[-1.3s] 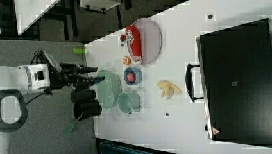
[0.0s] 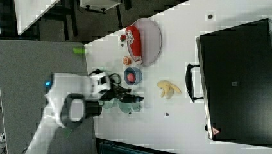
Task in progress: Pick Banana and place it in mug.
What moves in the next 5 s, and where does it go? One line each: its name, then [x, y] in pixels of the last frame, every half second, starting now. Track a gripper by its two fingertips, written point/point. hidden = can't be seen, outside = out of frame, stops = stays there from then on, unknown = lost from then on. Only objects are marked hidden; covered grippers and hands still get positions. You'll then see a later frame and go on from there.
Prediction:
yellow peeled toy banana: [169, 88] [169, 88] [169, 88] [163, 89] [153, 89] [143, 90] [131, 92] [115, 95] [100, 98] [112, 98] [122, 100]
robot gripper: [144, 99]/[131, 90] [158, 91]/[151, 87] [171, 89]/[167, 87] [170, 91]/[166, 89] [161, 92]/[156, 89] [151, 92]/[147, 90] [138, 94]/[134, 93] [122, 97]/[118, 96] [106, 101]/[103, 100] [117, 101]/[114, 100] [127, 102]/[123, 100]

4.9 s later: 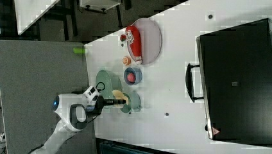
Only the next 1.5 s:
yellow peeled toy banana: [120, 99] [127, 102] stops
robot gripper: [126, 102]/[122, 100] [129, 101]/[125, 100] [115, 96]/[106, 94] [107, 93]/[95, 91]

